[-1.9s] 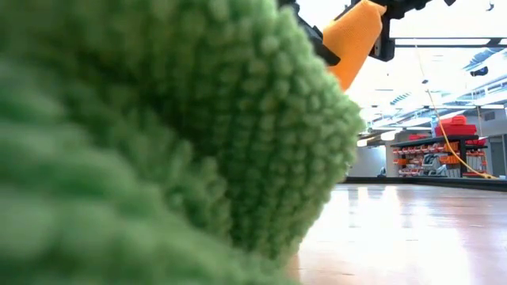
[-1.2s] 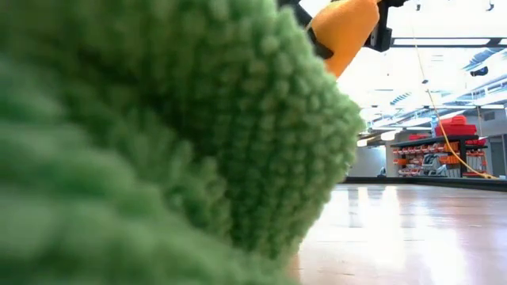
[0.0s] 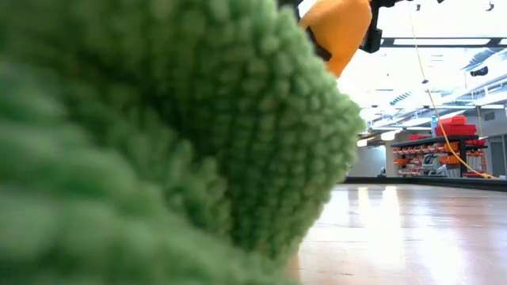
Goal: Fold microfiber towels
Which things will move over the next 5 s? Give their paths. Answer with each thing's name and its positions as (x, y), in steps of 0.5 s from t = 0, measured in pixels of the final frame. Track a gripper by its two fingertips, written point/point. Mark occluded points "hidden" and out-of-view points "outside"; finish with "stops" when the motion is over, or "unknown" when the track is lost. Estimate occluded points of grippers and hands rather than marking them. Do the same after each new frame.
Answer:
orange microfiber towel: (318, 52) (325, 60) (307, 107) (299, 107) (292, 109) (295, 108) (297, 108) (300, 109) (306, 109) (342, 78) (369, 67)
robot's left gripper: (322, 41)/(331, 57) (334, 66)/(335, 69) (313, 118)/(314, 120) (294, 122)/(294, 119) (289, 111)/(289, 107) (283, 112)/(282, 108) (291, 106)/(291, 102) (300, 103)/(300, 100) (295, 111)/(293, 105) (277, 99)/(269, 86) (224, 87)/(218, 81)
robot's right gripper: (324, 3)/(324, 5) outside/(353, 28) (372, 23)/(362, 49) (362, 31)/(352, 50) (336, 29)/(326, 45) (337, 48)/(324, 61) (325, 64)/(315, 78) (326, 84)/(317, 94) (329, 99)/(328, 99) (366, 71)/(364, 74) (406, 29)/(404, 35)

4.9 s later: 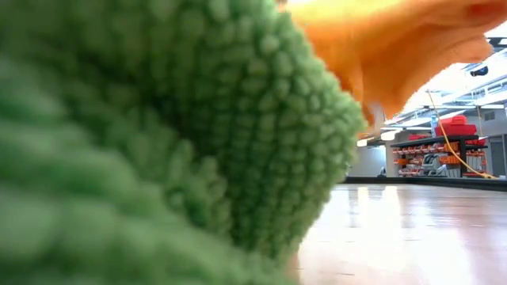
orange microfiber towel: (371, 54) (364, 120) (359, 163) (356, 170) (350, 180) (351, 180) (351, 180) (351, 180) (351, 181) (352, 179) (358, 179)
robot's left gripper: (228, 87)/(222, 78) (206, 108)/(205, 108) (210, 117)/(210, 116) (212, 115)/(212, 114) (229, 113)/(226, 110) (232, 113)/(229, 109) (229, 114)/(228, 113) (228, 119)/(227, 118) (236, 120)/(234, 117) stops
robot's right gripper: (406, 14)/(403, 21) (376, 98)/(375, 102) (357, 142)/(357, 144) (349, 145)/(347, 157) (352, 149)/(357, 164) (356, 140)/(343, 149) (344, 139)/(323, 133) (358, 162)/(334, 151) (347, 180)/(325, 164) (336, 174)/(332, 170) (354, 163)/(350, 161)

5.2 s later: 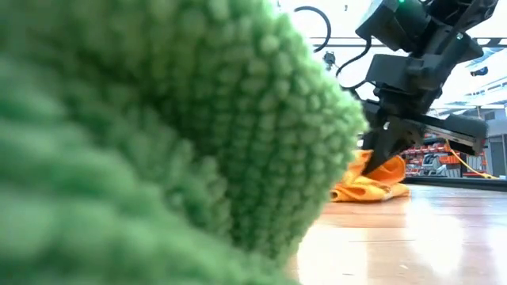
robot's left gripper: (237, 119)/(236, 117) (237, 119)/(237, 117) (241, 128)/(241, 128) (247, 134)/(246, 133) (228, 103)/(228, 102) (237, 89)/(236, 88) (239, 86)/(238, 85) (237, 90)/(235, 87) stops
robot's right gripper: (364, 172)/(361, 171) (388, 176)/(366, 169) (383, 153)/(358, 154) (356, 124)/(336, 127) (346, 110)/(330, 113) (342, 149)/(327, 151) (345, 187)/(332, 187) (349, 156)/(338, 158) (357, 200)/(347, 200) (346, 167)/(337, 167) (347, 192)/(340, 191)

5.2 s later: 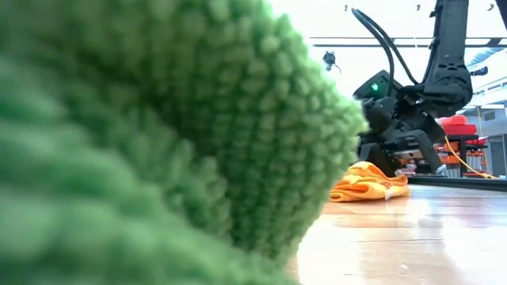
orange microfiber towel: (361, 183) (362, 184) (360, 184) (359, 183) (359, 183) (359, 184) (359, 183) (358, 183) (356, 183) (352, 185) (349, 186)
robot's left gripper: (236, 90)/(236, 89) (234, 93)/(233, 92) (235, 92)/(234, 91) (235, 92)/(233, 91) (234, 94)/(233, 92) (233, 95)/(232, 94) (232, 96)/(231, 95) stops
robot's right gripper: (342, 192)/(338, 191) (343, 156)/(338, 157) (340, 194)/(335, 194) (308, 156)/(304, 157) (306, 196)/(302, 195) (306, 188)/(302, 188) (304, 179)/(301, 179) (349, 172)/(346, 174) (368, 193)/(363, 195) (346, 190)/(320, 183) (326, 148)/(306, 147)

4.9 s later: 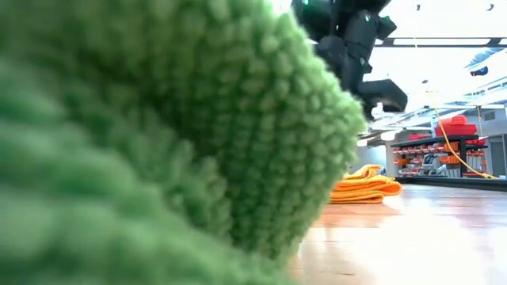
orange microfiber towel: (349, 186) (349, 186) (349, 186) (349, 186) (344, 187) (342, 177) (352, 172) (352, 171) (347, 171) (339, 170) (328, 165)
robot's left gripper: (230, 98)/(229, 97) (230, 98)/(229, 97) (231, 97)/(230, 96) (231, 97)/(230, 95) (231, 97)/(230, 95) (238, 89)/(237, 87) (265, 92)/(265, 91) (297, 146)/(298, 145) (309, 186)/(309, 186) (304, 195)/(304, 195) (303, 196)/(303, 197)
robot's right gripper: (328, 157)/(307, 153) (340, 162)/(316, 156) (351, 170)/(325, 158) (363, 200)/(332, 177) (351, 197)/(337, 185) (347, 184)/(342, 181) (360, 161)/(355, 162) (356, 161)/(351, 163) (346, 157)/(342, 159) (331, 157)/(329, 160) (314, 144)/(312, 146)

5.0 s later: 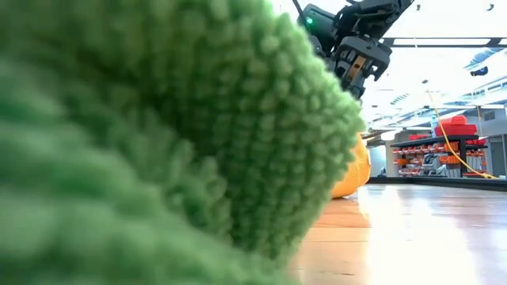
orange microfiber towel: (328, 165) (325, 165) (325, 165) (326, 165) (324, 163) (319, 165) (319, 172) (318, 177) (315, 177) (311, 174) (307, 172)
robot's left gripper: (303, 196)/(303, 197) (300, 193)/(300, 193) (279, 187)/(279, 188) (284, 172)/(285, 172) (287, 193)/(288, 193) (286, 195)/(287, 196) (286, 196)/(287, 196) (282, 172)/(282, 172) (300, 159)/(301, 159) (283, 183)/(284, 183) (275, 191)/(275, 191)
robot's right gripper: (314, 144)/(312, 146) (313, 145)/(311, 147) (316, 145)/(314, 147) (318, 145)/(316, 148) (321, 138)/(319, 141) (303, 149)/(302, 151) (303, 174)/(300, 176) (304, 183)/(298, 185) (297, 177)/(291, 179) (304, 156)/(298, 160) (312, 140)/(295, 144)

